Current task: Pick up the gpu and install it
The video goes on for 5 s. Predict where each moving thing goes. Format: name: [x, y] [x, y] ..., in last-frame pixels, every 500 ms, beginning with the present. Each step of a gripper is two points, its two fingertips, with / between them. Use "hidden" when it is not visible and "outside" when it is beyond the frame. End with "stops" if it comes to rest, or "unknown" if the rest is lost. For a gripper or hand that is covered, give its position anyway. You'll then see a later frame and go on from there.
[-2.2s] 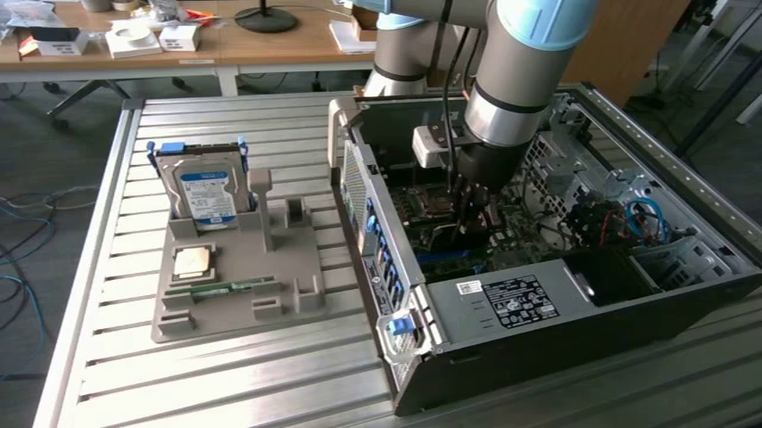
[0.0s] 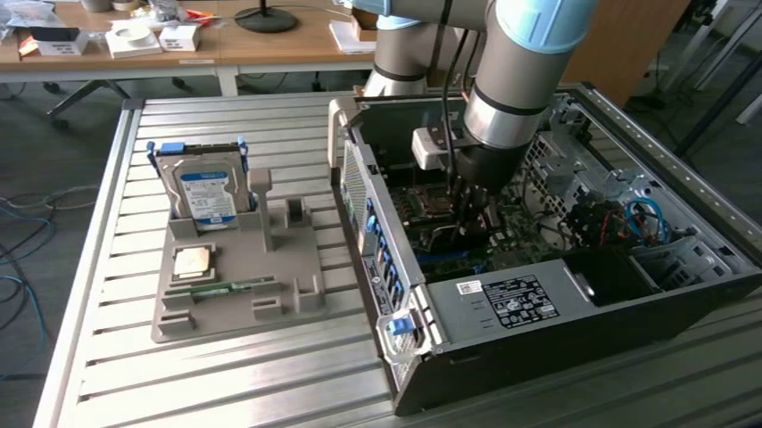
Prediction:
gripper: [455, 230]/[459, 239] [455, 230]/[459, 239] [455, 230]/[459, 239] [454, 229]/[460, 241] [454, 228]/[460, 241] [455, 225]/[461, 238] [457, 219]/[463, 233] [460, 212]/[466, 226] [462, 205]/[468, 219] [464, 199]/[471, 212] [466, 193]/[473, 206]

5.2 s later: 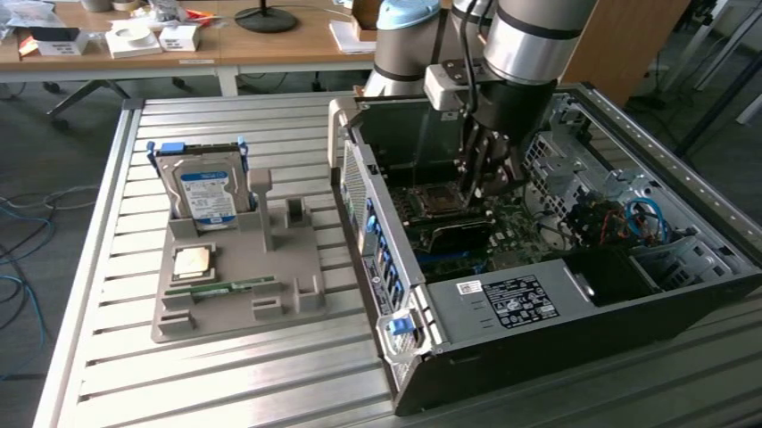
gripper: [467, 190]/[474, 204] [469, 185]/[476, 198] [470, 181]/[477, 195] stops

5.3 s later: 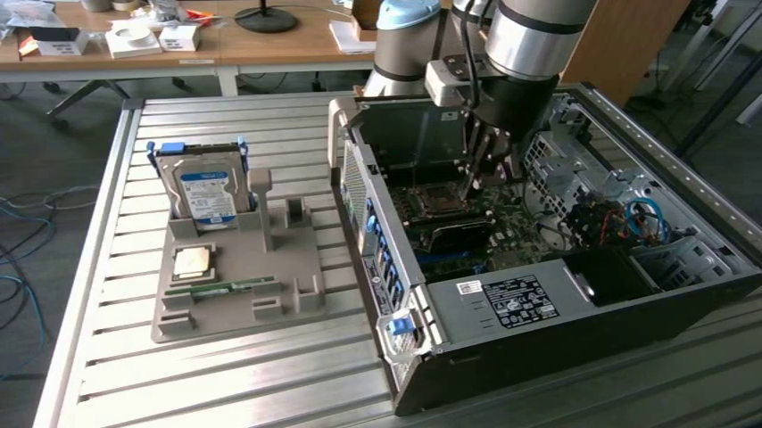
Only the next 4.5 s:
gripper: [471, 196]/[471, 196] [469, 201]/[469, 201] [468, 203]/[468, 203] [468, 203]/[468, 203] [467, 201]/[467, 202] [466, 202]/[466, 203] [464, 207]/[464, 207] [463, 211]/[463, 211] [460, 211]/[460, 211] [452, 209]/[452, 209]

